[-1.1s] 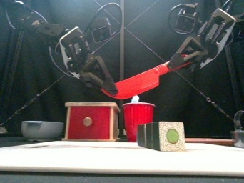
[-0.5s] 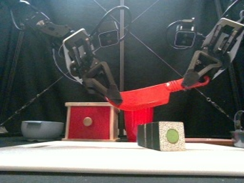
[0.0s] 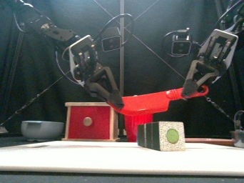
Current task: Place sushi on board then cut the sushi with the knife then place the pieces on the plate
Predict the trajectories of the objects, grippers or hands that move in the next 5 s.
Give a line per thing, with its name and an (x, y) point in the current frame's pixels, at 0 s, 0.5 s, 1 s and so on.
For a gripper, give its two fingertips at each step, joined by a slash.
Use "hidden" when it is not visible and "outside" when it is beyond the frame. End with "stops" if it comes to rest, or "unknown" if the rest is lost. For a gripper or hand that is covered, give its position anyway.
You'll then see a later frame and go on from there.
red plastic knife: (155, 100) (157, 104) (159, 108) (160, 111) (161, 113) (159, 127) (156, 132) (154, 115) (158, 105) (163, 107) (163, 112)
robot's left gripper: (124, 103)/(124, 101) (123, 103)/(124, 101) (124, 106)/(125, 103) (124, 108)/(125, 105) (124, 112)/(125, 109) (122, 124)/(122, 122) (122, 126)/(122, 125) (121, 115)/(121, 114) (123, 100)/(123, 97) (127, 107)/(127, 104) (127, 111)/(127, 109)
robot's right gripper: (182, 95)/(182, 97) (185, 102)/(185, 103) (188, 107)/(187, 108) (189, 111)/(188, 112) (188, 112)/(187, 113) (186, 124)/(185, 125) (178, 128)/(178, 129) (174, 111)/(173, 112) (184, 99)/(183, 101) (188, 101)/(187, 103) (187, 103)/(186, 104)

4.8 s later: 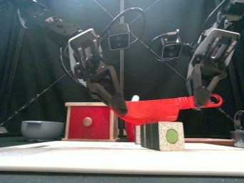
red plastic knife: (164, 109) (162, 117) (162, 131) (161, 131) (163, 111) (165, 97) (169, 103) (169, 109) (171, 121) (173, 124) (173, 102)
robot's left gripper: (127, 108)/(127, 106) (127, 119)/(127, 117) (125, 128)/(125, 127) (122, 130)/(122, 129) (127, 111)/(127, 109) (128, 99)/(128, 96) (128, 105)/(128, 102) (127, 111)/(127, 109) (126, 119)/(126, 117) (124, 123)/(124, 121) (125, 118)/(125, 115)
robot's right gripper: (188, 102)/(187, 104) (186, 106)/(185, 108) (185, 125)/(185, 126) (185, 122)/(185, 124) (189, 106)/(188, 107) (194, 89)/(193, 91) (199, 98)/(198, 100) (201, 102)/(200, 104) (208, 114)/(207, 115) (219, 120)/(217, 122) (221, 112)/(220, 114)

